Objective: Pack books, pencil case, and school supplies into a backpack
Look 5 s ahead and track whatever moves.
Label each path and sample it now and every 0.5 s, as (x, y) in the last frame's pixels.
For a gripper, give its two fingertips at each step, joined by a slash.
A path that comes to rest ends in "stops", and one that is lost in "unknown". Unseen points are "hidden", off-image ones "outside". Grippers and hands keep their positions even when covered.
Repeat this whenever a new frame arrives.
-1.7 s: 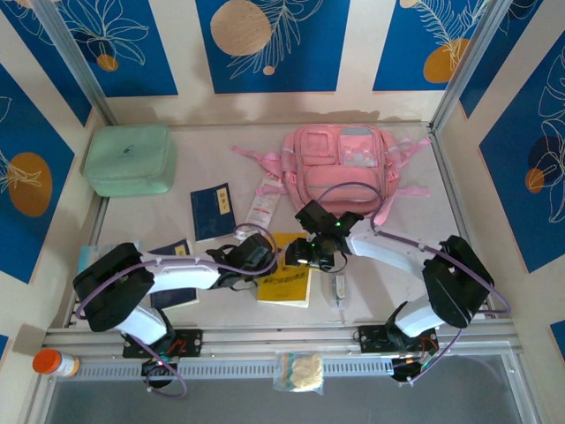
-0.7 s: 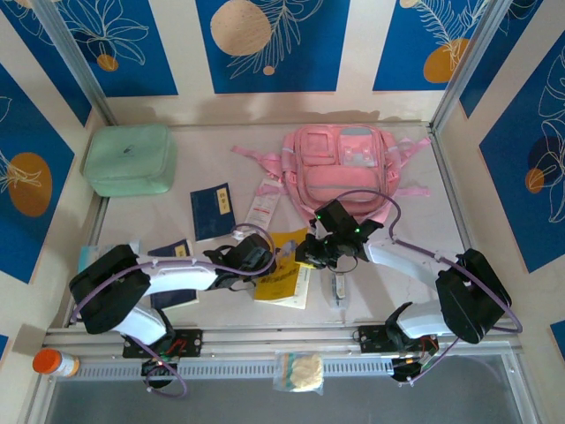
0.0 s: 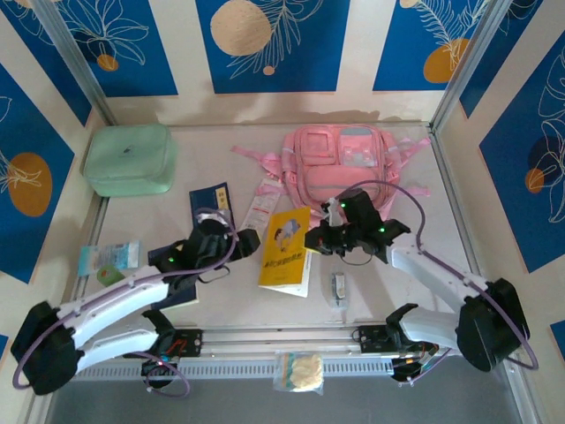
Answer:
yellow book: (286, 250) (290, 231) (293, 213) (298, 205) (303, 197) (305, 193) (302, 195) (304, 192) (336, 195) (368, 200) (393, 204)
left gripper: (259, 242)/(259, 246) (266, 234)/(263, 239) (273, 226)/(267, 232) (279, 217)/(275, 222) (286, 208)/(282, 211) (288, 204)/(286, 206) (286, 208)/(284, 210) (288, 206)/(284, 211) (300, 216)/(296, 222) (317, 226)/(312, 231) (333, 229)/(327, 234)
right gripper: (305, 243)/(306, 246) (309, 229)/(311, 231) (314, 215)/(316, 217) (312, 210)/(321, 219) (310, 206)/(327, 220) (311, 204)/(330, 220) (317, 206)/(331, 219) (321, 207)/(326, 213) (347, 208)/(350, 211) (372, 213)/(374, 216) (391, 217)/(393, 220)

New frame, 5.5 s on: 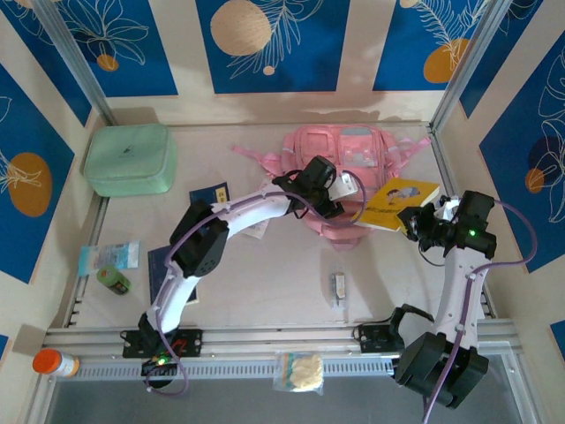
yellow book: (396, 205) (395, 207) (381, 219) (362, 218) (338, 199) (324, 185) (323, 185) (324, 183) (325, 178) (326, 176) hidden
pink backpack: (341, 179) (341, 179) (333, 182) (328, 184) (328, 186) (326, 186) (324, 185) stops
white stationery packet: (260, 208) (260, 208) (258, 214) (255, 218) (254, 221) (252, 223) stops
left gripper: (342, 210)/(335, 218) (339, 209)/(337, 212) (336, 189)/(334, 192) (332, 175)/(331, 177) (327, 168)/(325, 171) (324, 164)/(322, 167) (323, 163)/(321, 166) (323, 164)/(321, 166) (323, 164)/(321, 167) (316, 180)/(314, 184) (278, 208)/(276, 213)
right gripper: (395, 217)/(396, 220) (394, 219)/(395, 222) (382, 231)/(383, 233) (366, 229)/(367, 232) (344, 209)/(346, 211) (336, 192)/(340, 198) (336, 202)/(340, 208) (336, 212)/(337, 214) (349, 204)/(351, 207) (349, 209)/(350, 212) (305, 218)/(307, 220)

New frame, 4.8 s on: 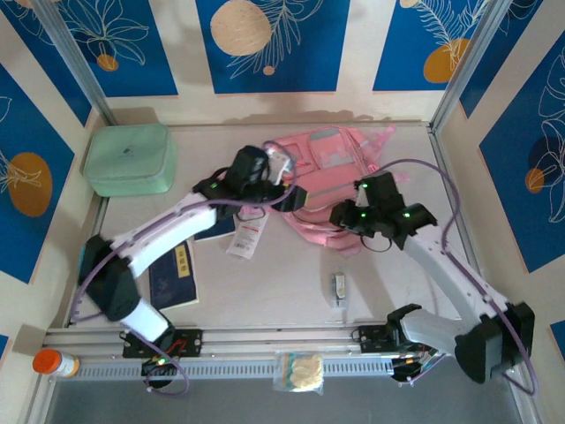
blue book with yellow label: (213, 212) (213, 212) (213, 212) (213, 212) (213, 212) (213, 212) (212, 212) (211, 211) (211, 210) (209, 205) (215, 188)
left gripper: (305, 199)/(302, 204) (237, 223)/(237, 225) (210, 216)/(209, 217) (208, 214)/(208, 216) (206, 213)/(206, 214) (206, 213)/(206, 214) (206, 213)/(206, 214) (206, 213)/(206, 214) (205, 213)/(205, 214) (203, 207)/(203, 208) (199, 185)/(199, 188)
right gripper: (331, 216)/(333, 219) (266, 220)/(267, 223) (232, 210)/(237, 215) (225, 210)/(237, 216) (219, 210)/(237, 217) (217, 210)/(237, 218) (217, 210)/(235, 218) (218, 211)/(230, 217) (217, 206)/(224, 210) (216, 199)/(219, 202) (226, 187)/(228, 190)

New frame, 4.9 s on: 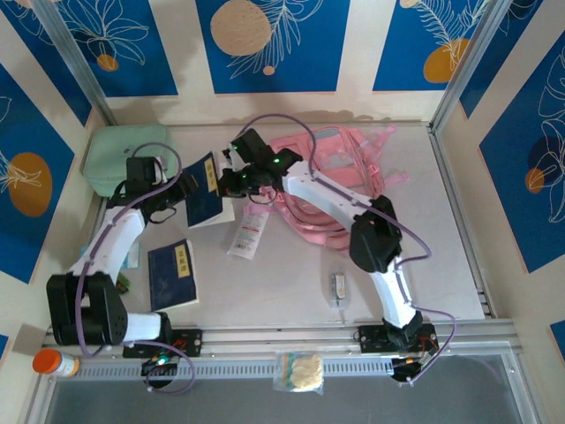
blue book with yellow label: (206, 190) (250, 180) (259, 187) (266, 186) (271, 176) (283, 169) (295, 166) (293, 168) (322, 171) (360, 177) (393, 191)
left gripper: (197, 185)/(197, 187) (207, 184)/(206, 189) (240, 191)/(235, 198) (255, 193)/(252, 197) (260, 184)/(258, 187) (271, 177)/(269, 180) (282, 175)/(280, 178) (282, 178)/(278, 182) (290, 187)/(286, 193) (303, 200)/(298, 208) (323, 212)/(318, 220)
right gripper: (216, 187)/(218, 190) (266, 185)/(267, 188) (278, 193)/(279, 196) (286, 195)/(289, 199) (296, 193)/(312, 205) (300, 188)/(324, 207) (300, 183)/(319, 202) (305, 187)/(310, 193) (331, 190)/(333, 193) (363, 196)/(364, 199) (390, 209)/(392, 212)

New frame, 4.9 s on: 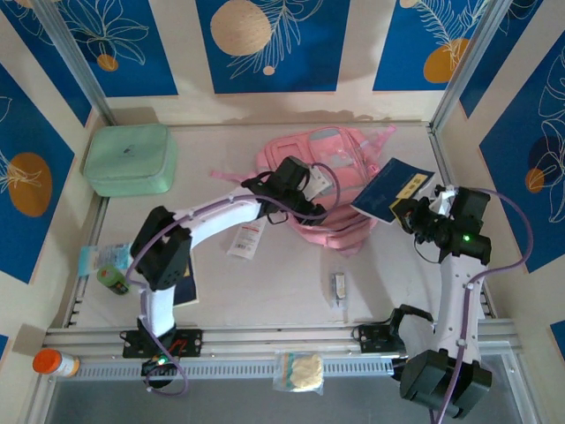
blue book with yellow label: (393, 190) (394, 194) (394, 198) (380, 209) (344, 210) (324, 191) (323, 185) (321, 180) (320, 170) hidden hidden
left gripper: (322, 214)/(317, 222) (324, 206)/(320, 212) (326, 198)/(323, 202) (325, 186)/(323, 188) (321, 173)/(319, 176) (319, 172)/(318, 175) (319, 171)/(317, 174) (318, 170)/(316, 173) (318, 172)/(316, 175) (274, 199)/(273, 201) (220, 231)/(219, 232)
right gripper: (390, 208)/(392, 211) (391, 212)/(393, 214) (392, 215)/(393, 217) (380, 223)/(382, 226) (352, 221)/(354, 224) (334, 203)/(336, 205) (331, 203)/(333, 206) (328, 204)/(330, 207) (330, 199)/(332, 202) (311, 227)/(313, 230) (286, 254)/(288, 257)

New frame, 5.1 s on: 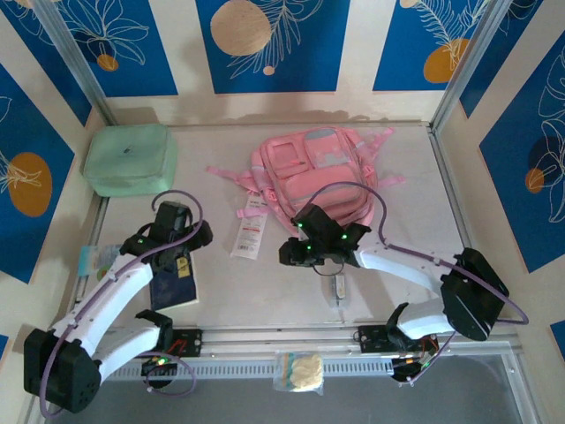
navy book with yellow label: (172, 275) (172, 275) (177, 273) (202, 270) (207, 269) (207, 269) (207, 269) (207, 269) (206, 268) (215, 258) (239, 235)
left gripper: (211, 235)/(210, 237) (189, 248)/(188, 250) (185, 252)/(184, 254) (205, 251)/(204, 252) (206, 258)/(205, 260) (203, 270)/(202, 272) (203, 271)/(202, 273) (203, 272)/(202, 274) (201, 273)/(201, 275) (208, 263)/(206, 266) (226, 240)/(222, 244)
right gripper: (280, 255)/(282, 258) (270, 255)/(271, 257) (265, 253)/(266, 256) (264, 250)/(266, 252) (232, 255)/(238, 261) (221, 262)/(243, 269) (216, 262)/(235, 268) (214, 260)/(226, 266) (215, 258)/(219, 261) (226, 248)/(229, 251) (253, 229)/(256, 231)

